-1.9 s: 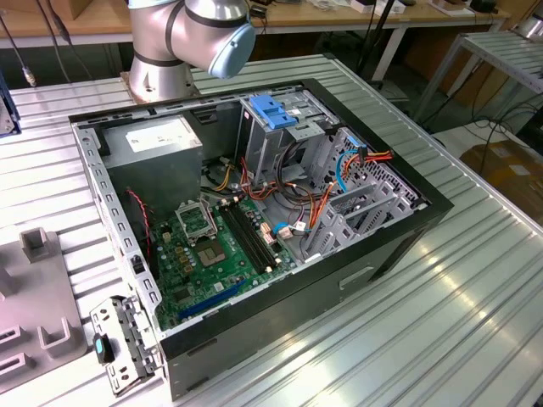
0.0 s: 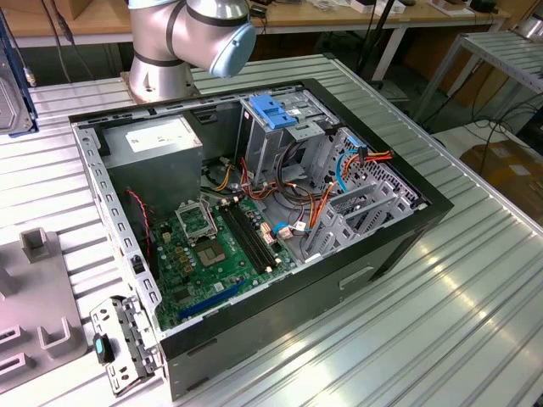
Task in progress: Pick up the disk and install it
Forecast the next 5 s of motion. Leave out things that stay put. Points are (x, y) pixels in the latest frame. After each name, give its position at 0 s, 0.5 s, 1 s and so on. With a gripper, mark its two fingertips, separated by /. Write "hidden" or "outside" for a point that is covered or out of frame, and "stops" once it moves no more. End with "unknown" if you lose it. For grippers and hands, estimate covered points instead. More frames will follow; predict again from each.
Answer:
hard disk in blue caddy: (0, 72) (0, 75) (0, 78) (0, 78) (1, 76) (3, 75) (13, 74) (22, 74) (30, 75) (36, 75) (43, 76)

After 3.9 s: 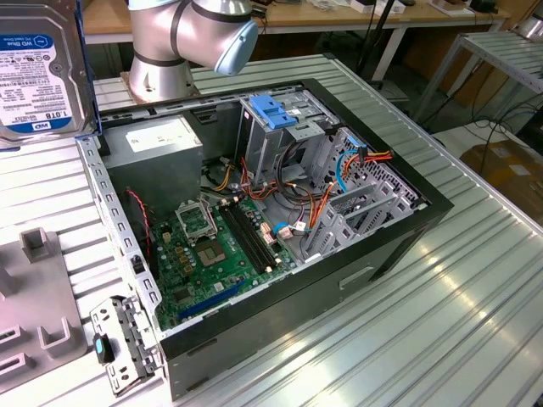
hard disk in blue caddy: (29, 75) (35, 75) (42, 76) (48, 76) (55, 76) (64, 76) (74, 75) (84, 74) (97, 73) (116, 71) (124, 74)
gripper: outside outside outside outside outside/(3, 59) (13, 40)/(18, 58) (25, 40)/(30, 58) (39, 40)/(45, 57) (55, 39)/(61, 56) (69, 39)/(76, 56) (88, 39)/(95, 56)

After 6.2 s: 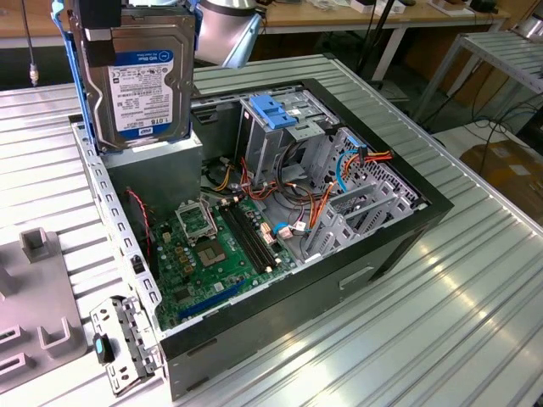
hard disk in blue caddy: (137, 81) (145, 82) (154, 84) (164, 85) (174, 90) (187, 95) (194, 96) (196, 96) (196, 96) (199, 100) (202, 104)
gripper: (98, 49)/(107, 66) (107, 52)/(116, 69) (117, 53)/(126, 70) (130, 55)/(139, 72) (140, 62)/(150, 79) (153, 66)/(163, 83) (162, 67)/(172, 84) (162, 67)/(173, 84) (162, 67)/(173, 84) (164, 69)/(174, 86) (168, 75)/(179, 93)

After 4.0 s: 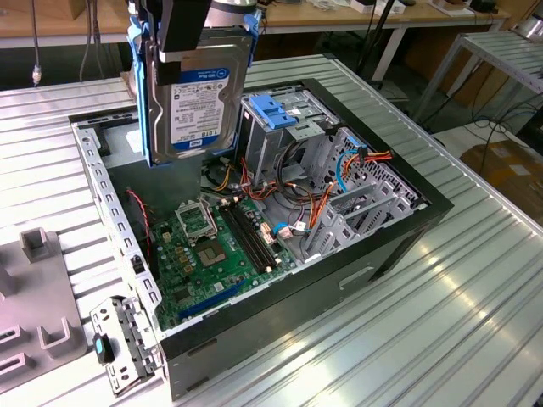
hard disk in blue caddy: (196, 96) (199, 100) (202, 104) (208, 106) (216, 107) (226, 108) (234, 107) (243, 107) (251, 107) (258, 109) (264, 113)
gripper: (162, 67)/(173, 84) (164, 69)/(174, 86) (168, 75)/(179, 93) (172, 79)/(183, 96) (180, 80)/(191, 97) (193, 80)/(205, 97) (204, 79)/(216, 96) (213, 80)/(225, 96) (222, 80)/(234, 96) (231, 81)/(243, 97) (238, 88)/(251, 104)

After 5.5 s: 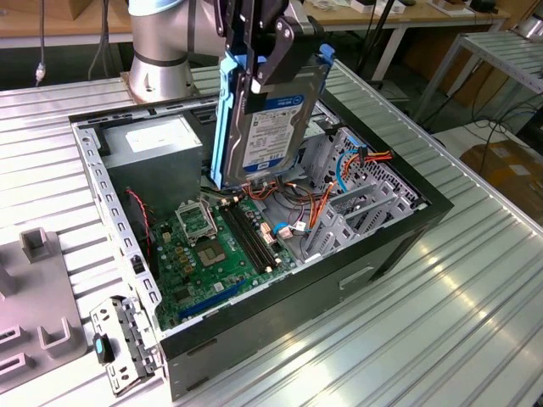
hard disk in blue caddy: (271, 120) (281, 123) (292, 125) (301, 129) (309, 133) (317, 137) (328, 142) (340, 145) (349, 144) (361, 142) (371, 142)
gripper: (245, 96)/(259, 113) (253, 104)/(267, 121) (261, 104)/(276, 121) (278, 101)/(292, 117) (285, 103)/(299, 120) (295, 112)/(310, 129) (305, 119)/(321, 136) (318, 122)/(334, 139) (330, 119)/(346, 136) (342, 117)/(358, 133) (356, 119)/(372, 135)

